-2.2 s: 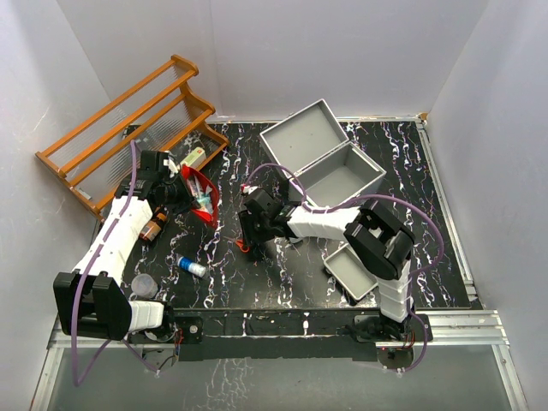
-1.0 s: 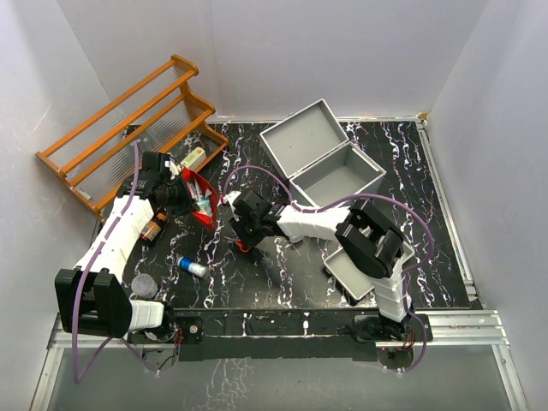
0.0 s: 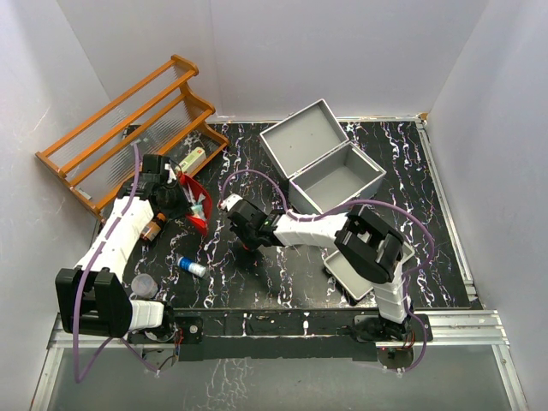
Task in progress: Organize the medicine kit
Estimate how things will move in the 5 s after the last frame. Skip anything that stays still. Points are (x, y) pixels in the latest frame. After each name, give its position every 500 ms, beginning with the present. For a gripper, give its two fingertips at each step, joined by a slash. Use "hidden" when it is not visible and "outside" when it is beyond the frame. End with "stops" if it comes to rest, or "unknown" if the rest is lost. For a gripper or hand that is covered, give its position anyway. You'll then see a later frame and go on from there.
red first aid pouch: (195, 204) (207, 210) (220, 216) (238, 218) (242, 217) (242, 217) (242, 217) (242, 217) (249, 221) (254, 223) (259, 217)
small orange-handled scissors: (242, 243) (246, 227) (248, 211) (240, 203) (237, 211) (241, 216) hidden (246, 221) hidden hidden hidden
robot's left gripper: (193, 213)/(193, 213) (206, 218)/(206, 218) (220, 224)/(220, 224) (239, 225)/(239, 225) (242, 225)/(242, 225) (242, 225)/(242, 225) (242, 226)/(242, 226) (240, 224)/(240, 224) (246, 230)/(246, 230) (249, 231)/(249, 231) (248, 231)/(251, 236)
robot's right gripper: (249, 241)/(249, 241) (256, 239)/(256, 239) (252, 217)/(252, 217) (242, 209)/(242, 209) (240, 215)/(240, 215) (246, 220)/(246, 220) (241, 216)/(248, 215) (248, 200)/(264, 193) (249, 192)/(260, 177) (247, 201)/(250, 188) (245, 195)/(245, 195)

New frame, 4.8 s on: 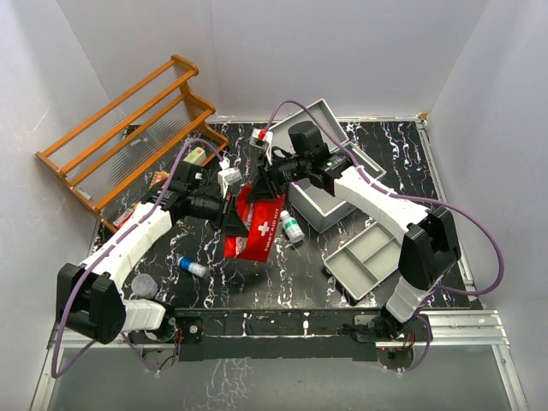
red first aid pouch: (255, 223) (265, 206) (261, 178) (261, 166) (261, 160) (262, 158) (264, 166) stops
robot's left gripper: (250, 233)/(250, 233) (244, 228)/(250, 237) (243, 210)/(252, 220) (235, 192)/(245, 207) (234, 178)/(244, 196) (232, 176)/(242, 198) (220, 179)/(235, 201) (239, 177)/(247, 203) (239, 178)/(245, 206) (234, 179)/(241, 208) (233, 176)/(239, 195)
robot's right gripper: (245, 197)/(246, 196) (258, 180)/(258, 180) (267, 152)/(268, 152) (271, 140)/(271, 140) (278, 142)/(278, 142) (280, 142)/(280, 142) stops

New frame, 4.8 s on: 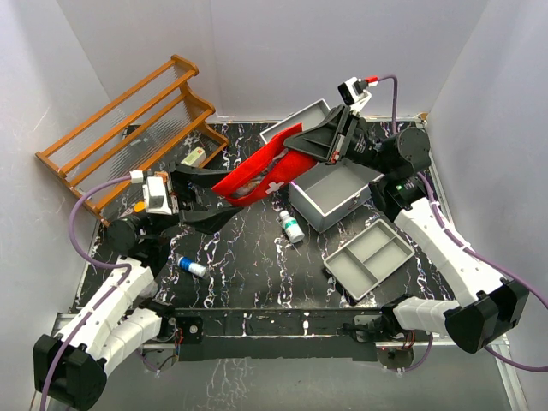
red first aid pouch: (265, 168) (260, 163) (260, 164) (249, 173) (241, 181) (239, 182) (238, 183) (238, 183) (237, 186) stops
robot's left gripper: (233, 175)/(240, 204) (235, 182)/(236, 185) (236, 183)/(236, 183) (231, 187)/(231, 187) (227, 197)/(227, 197) stops
robot's right gripper: (284, 141)/(284, 141) (283, 141)/(283, 141) (282, 143)/(283, 143) (288, 149)/(301, 147) (230, 203)/(235, 201) (221, 190)/(226, 189) (215, 183)/(221, 182) (216, 185)/(218, 185) (221, 185)/(221, 185) (228, 187)/(228, 187) (225, 190)/(230, 188)

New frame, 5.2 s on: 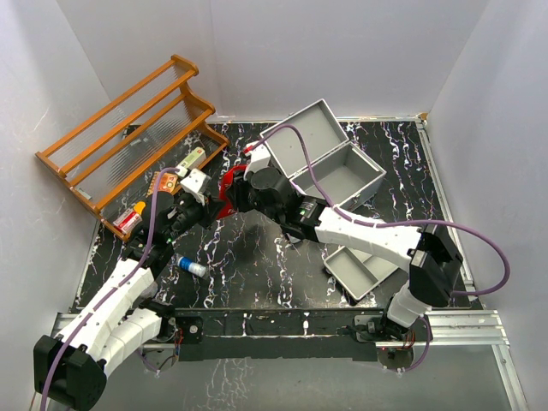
red first aid pouch: (237, 190) (237, 194) (237, 201) (236, 206) (235, 206) (232, 209) (232, 212) (232, 212) (237, 210) (243, 207) (235, 214)
robot's left gripper: (227, 201)/(227, 201) (227, 200)/(227, 200) (227, 199)/(231, 202) (229, 204)/(229, 204) (227, 201)/(227, 201) (227, 201)/(231, 203) (230, 203)/(232, 204) (229, 203)/(229, 203) (228, 201)/(228, 201) (223, 202)/(236, 205) (227, 207)/(237, 208)
robot's right gripper: (226, 191)/(229, 189) (235, 188)/(235, 188) (228, 194)/(228, 194) (228, 200)/(228, 200) (235, 197)/(235, 197) (231, 202)/(231, 202) (230, 208)/(230, 208) (236, 204)/(236, 204) (245, 201)/(245, 201) (245, 202)/(245, 202) (242, 206)/(242, 206)

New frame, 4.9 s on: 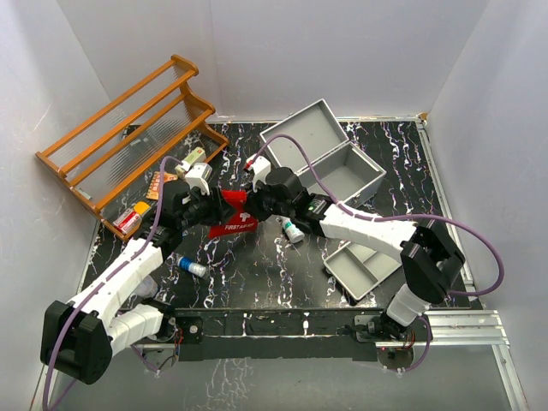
red first aid pouch: (234, 214) (239, 212) (242, 211) (245, 209) (247, 199) (250, 186) (257, 179) (257, 169) (256, 171) (257, 161) (290, 150)
robot's left gripper: (228, 208)/(236, 209) (234, 205)/(236, 205) (233, 205)/(233, 205) (231, 205)/(231, 205) (232, 203)/(232, 203) (230, 185)/(230, 185) (231, 182)/(231, 182) (222, 173)/(222, 173) (222, 170)/(222, 170) (219, 160)/(223, 166) (198, 158)/(219, 161)
robot's right gripper: (243, 206)/(243, 206) (243, 206)/(243, 206) (257, 200)/(257, 200) (275, 194)/(275, 194) (276, 189)/(276, 189) (274, 184)/(292, 173) (289, 175)/(308, 155) (296, 184)/(301, 158) (292, 179)/(292, 163) (288, 156)/(288, 156) (304, 145)/(304, 145)

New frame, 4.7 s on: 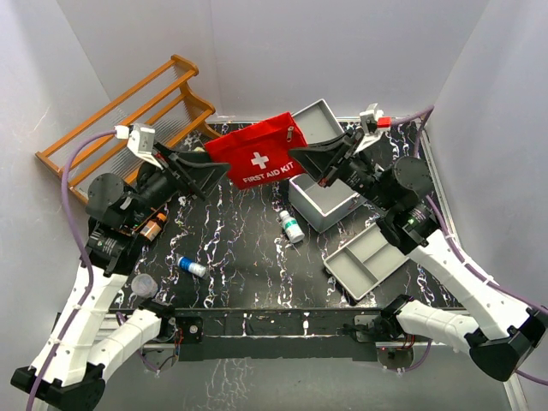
red first aid pouch: (259, 152) (317, 148) (328, 169) (321, 182) (329, 187) (332, 192) (324, 188) (311, 178) stops
grey metal case with hinged lid: (323, 165) (323, 165) (323, 165) (323, 165) (323, 165) (323, 165) (315, 161) (298, 152) stops
robot's left gripper: (213, 154)/(226, 163) (201, 172)/(223, 172) (215, 179)/(237, 179) (220, 189)/(240, 188) (220, 192)/(241, 191) (219, 195)/(241, 193) (219, 199)/(241, 196) (216, 203)/(238, 199) (196, 213)/(224, 207) (198, 217)/(225, 212) (208, 219)/(233, 214)
robot's right gripper: (291, 147)/(291, 147) (329, 146)/(329, 146) (334, 161)/(334, 161) (327, 173)/(327, 173) (326, 176)/(345, 177) (355, 175)/(376, 185) (343, 186)/(353, 192) (325, 172)/(334, 177) (335, 159)/(352, 167) (355, 215)/(370, 225) (343, 224)/(356, 232)

